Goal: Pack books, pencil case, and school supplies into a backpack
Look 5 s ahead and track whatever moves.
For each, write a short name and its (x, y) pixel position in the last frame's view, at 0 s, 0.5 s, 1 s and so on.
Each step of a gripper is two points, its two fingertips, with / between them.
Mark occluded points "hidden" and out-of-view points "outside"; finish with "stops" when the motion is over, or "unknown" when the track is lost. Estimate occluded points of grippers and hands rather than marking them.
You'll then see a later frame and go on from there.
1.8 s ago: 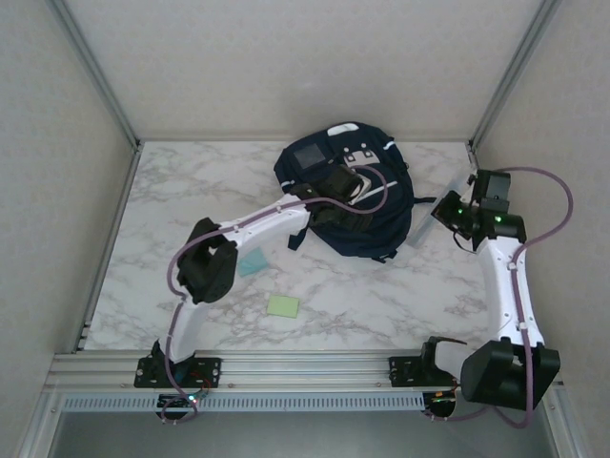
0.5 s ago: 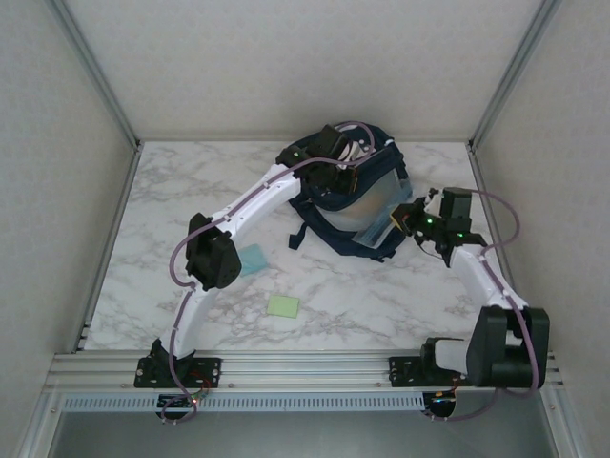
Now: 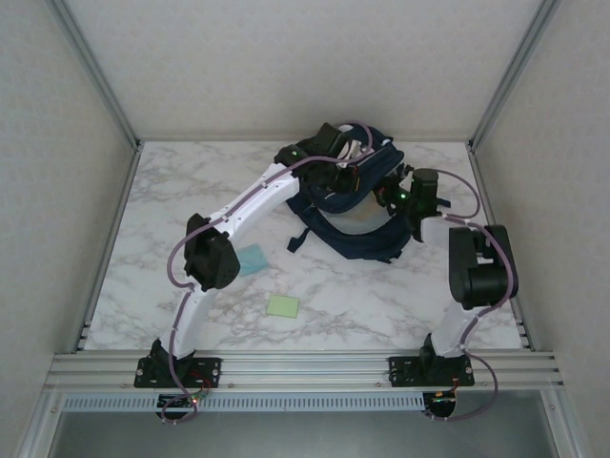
navy blue backpack: (350, 191) (349, 191) (349, 192) (350, 192) (350, 193) (350, 193) (347, 193) (332, 194) stops
left gripper: (355, 186)/(357, 180) (355, 182)/(357, 176) (356, 184)/(358, 177) (356, 195)/(360, 186) (312, 194)/(312, 182) (299, 195)/(303, 186) (290, 201)/(295, 193) (276, 215)/(284, 203) stops
right gripper: (376, 198)/(380, 189) (372, 202)/(376, 192) (376, 206)/(381, 195) (390, 212)/(399, 198) (379, 229)/(387, 216) (367, 233)/(375, 219) (367, 229)/(374, 217) (375, 199)/(378, 188) (332, 223)/(336, 208) (304, 232)/(309, 221) (298, 236)/(303, 227)

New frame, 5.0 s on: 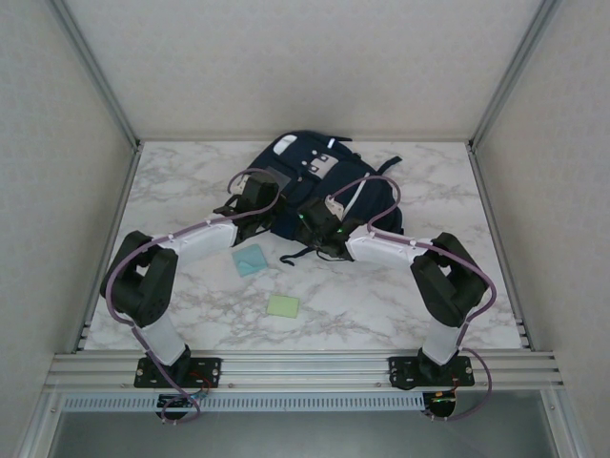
navy blue backpack: (328, 194) (327, 194) (327, 194) (328, 194) (328, 193) (316, 191) (313, 191) (315, 194) (319, 196) (314, 196) (314, 192)
left gripper: (274, 218)/(282, 206) (273, 218)/(281, 206) (271, 216)/(280, 204) (269, 212)/(278, 201) (263, 206)/(279, 183) (278, 218)/(294, 191) (285, 222)/(298, 203) (289, 218)/(299, 204) (269, 197)/(296, 175) (257, 242)/(283, 207) (276, 233)/(288, 216)
right gripper: (298, 236)/(303, 227) (298, 236)/(303, 227) (312, 237)/(316, 227) (335, 239)/(337, 228) (335, 237)/(336, 227) (306, 233)/(307, 224) (323, 236)/(324, 227) (360, 221)/(361, 212) (353, 231)/(354, 222) (316, 234)/(317, 225) (318, 240)/(319, 232)

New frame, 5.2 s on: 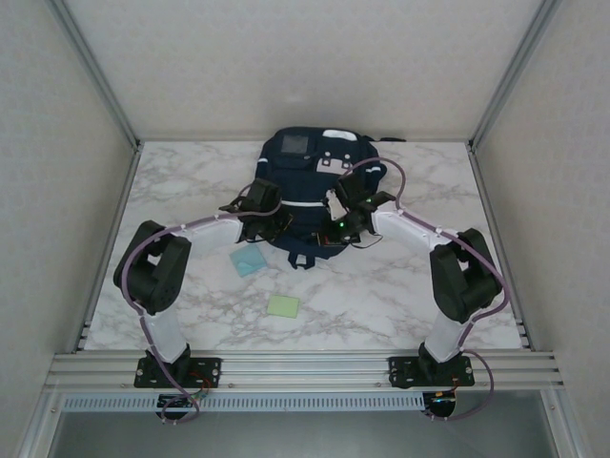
navy blue backpack: (315, 191) (316, 191) (316, 191) (316, 191) (315, 192) (315, 192) (312, 193) (308, 193) (300, 192) stops
teal square notepad: (248, 260) (248, 260) (248, 260) (248, 260) (248, 260) (248, 260) (248, 260) (248, 260) (244, 260) (232, 262) (232, 262)
left gripper: (283, 229)/(290, 219) (281, 229)/(291, 211) (282, 226)/(291, 211) (283, 224)/(290, 212) (283, 224)/(290, 212) (284, 223)/(291, 211) (276, 219)/(285, 207) (264, 214)/(276, 201) (251, 225)/(274, 186) (274, 239)/(288, 209) (275, 237)/(287, 218)
right gripper: (318, 242)/(319, 235) (328, 238)/(329, 230) (314, 234)/(316, 224) (302, 232)/(305, 222) (303, 234)/(306, 224) (318, 236)/(319, 227) (334, 231)/(334, 222) (343, 221)/(342, 212) (326, 221)/(324, 212) (314, 228)/(312, 220) (329, 227)/(326, 219)

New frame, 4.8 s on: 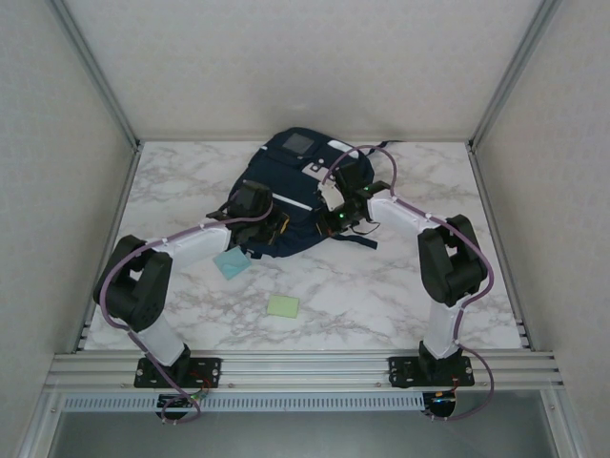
left gripper: (274, 239)/(287, 219) (277, 233)/(288, 215) (278, 229)/(287, 212) (268, 228)/(282, 203) (254, 232)/(271, 206) (256, 237)/(264, 225) (265, 235)/(273, 226) (268, 235)/(279, 222) (287, 232)/(300, 217) (301, 227)/(311, 215) (299, 223)/(307, 216)
right gripper: (321, 235)/(318, 226) (341, 215)/(338, 207) (343, 211)/(340, 203) (341, 202)/(340, 187) (325, 199)/(325, 180) (300, 213)/(300, 199) (286, 233)/(286, 218) (299, 219)/(300, 205) (312, 204)/(315, 192) (316, 201)/(321, 188) (318, 202)/(323, 191)

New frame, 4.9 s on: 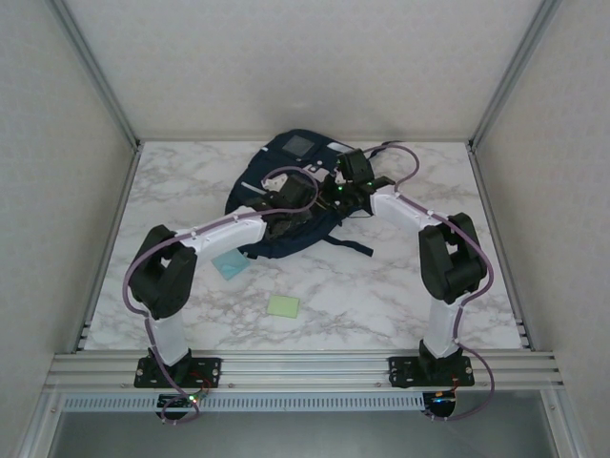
navy blue backpack: (296, 194) (297, 193) (298, 193) (304, 193) (314, 193) (318, 193) stops
left gripper: (302, 222)/(310, 215) (287, 228)/(295, 219) (271, 233)/(281, 224) (278, 229)/(287, 218) (299, 219)/(306, 205) (307, 223)/(315, 213) (302, 227)/(311, 222) (279, 227)/(288, 221) (285, 226)/(293, 219) (304, 226)/(312, 219) (272, 224)/(282, 217)
right gripper: (318, 203)/(323, 192) (318, 199)/(322, 189) (318, 194)/(321, 185) (323, 195)/(323, 186) (333, 199)/(329, 189) stops

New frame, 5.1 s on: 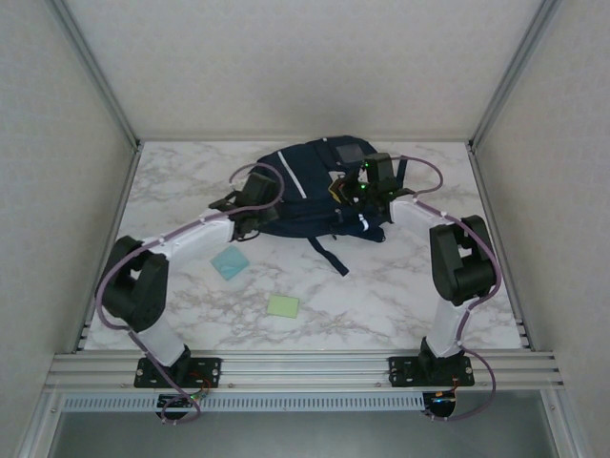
navy blue backpack: (322, 189) (326, 190) (326, 190) (327, 191) (334, 197) (340, 201) (341, 202) (339, 204) (341, 206) (348, 205) (348, 204)
left gripper: (266, 223)/(275, 217) (264, 219)/(273, 210) (295, 224)/(298, 214) (292, 222)/(296, 215) (310, 230)/(314, 223) (334, 232)/(337, 225) (338, 236)/(342, 227) (296, 213)/(299, 204) (301, 224)/(304, 217) (326, 223)/(329, 215) (327, 232)/(331, 223)
right gripper: (337, 200)/(331, 189) (343, 200)/(336, 189) (343, 200)/(336, 189) (349, 200)/(342, 190) (365, 204)/(356, 192) (379, 219)/(366, 197) (364, 228)/(353, 214) (364, 229)/(354, 218) (380, 213)/(373, 204) (390, 219)/(372, 193) (361, 220)/(354, 209)

